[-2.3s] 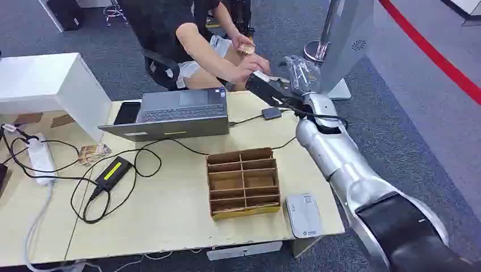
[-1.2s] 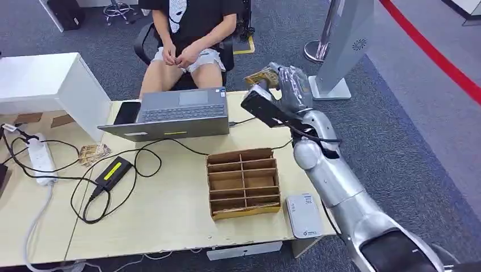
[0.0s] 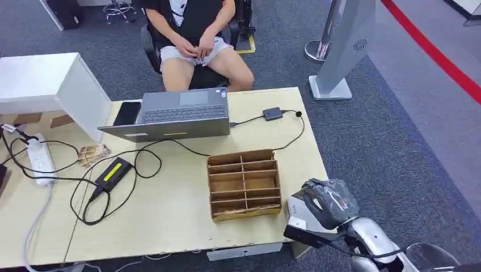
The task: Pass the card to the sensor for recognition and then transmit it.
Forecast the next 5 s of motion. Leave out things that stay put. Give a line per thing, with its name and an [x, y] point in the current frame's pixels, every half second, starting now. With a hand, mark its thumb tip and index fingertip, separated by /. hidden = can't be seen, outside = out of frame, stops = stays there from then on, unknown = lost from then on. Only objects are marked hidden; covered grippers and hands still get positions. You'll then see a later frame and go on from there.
printed brown card: [302, 196] [306, 198] [310, 172] [276, 119] [244, 91] [237, 82] [218, 65] [206, 55] [199, 48] [201, 50] [201, 57]
five-fingered robot hand: [304, 200]/[304, 190] [307, 202]/[305, 192] [313, 174]/[310, 166] [278, 121]/[275, 108] [246, 94]/[243, 79] [240, 86]/[238, 69] [219, 75]/[220, 34] [232, 155]/[237, 102] [243, 208]/[251, 149] [248, 223]/[253, 170] [249, 231]/[247, 185]
human hand on the left: [195, 50]/[196, 56] [209, 46]/[209, 53] [210, 51]/[209, 57] [218, 63]/[218, 69] [228, 74]/[229, 82] [228, 77]/[230, 86] [215, 56]/[216, 64] [203, 49]/[203, 57] [197, 45]/[196, 53] [198, 47]/[198, 56] [199, 55]/[198, 63]
human hand on the right: [198, 50]/[200, 59] [213, 46]/[213, 55] [213, 50]/[212, 58] [219, 57]/[220, 66] [225, 63]/[227, 73] [225, 65]/[228, 76] [219, 60]/[222, 71] [206, 51]/[204, 61] [199, 44]/[193, 54] [201, 45]/[195, 54] [202, 51]/[197, 60]

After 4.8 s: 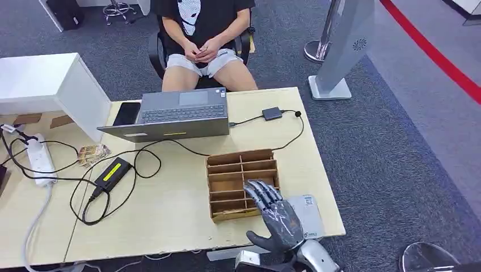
printed brown card: [201, 54] [201, 60] [201, 62] [201, 62] [201, 62] [201, 62] [201, 62] [202, 62] [202, 63] [204, 65] [213, 63]
printed brown card: [262, 206] [262, 206] [262, 206] [262, 206] [262, 206] [262, 206] [262, 206] [268, 199] [271, 185] [267, 152] [257, 73]
five-fingered robot hand: [247, 234]/[245, 186] [252, 226]/[250, 183] [253, 225]/[251, 182] [258, 224]/[255, 184] [263, 222]/[258, 184] [265, 219]/[260, 185] [265, 210]/[263, 202] [269, 202]/[267, 193] [275, 188]/[274, 178] [273, 156]/[273, 145] [260, 79]/[262, 64]
human hand on the left: [198, 52]/[198, 60] [200, 59]/[198, 66] [200, 61]/[198, 68] [200, 61]/[198, 69] [200, 62]/[198, 69] [200, 62]/[198, 69] [200, 62]/[198, 69] [200, 62]/[199, 69] [200, 62]/[199, 69] [199, 59]/[202, 68] [213, 52]/[216, 61]
human hand on the right: [202, 49]/[196, 58] [202, 55]/[197, 64] [202, 57]/[198, 67] [201, 58]/[197, 67] [201, 58]/[197, 68] [201, 59]/[197, 68] [201, 59]/[197, 68] [202, 59]/[197, 68] [203, 60]/[199, 68] [209, 60]/[204, 70] [215, 59]/[212, 69]

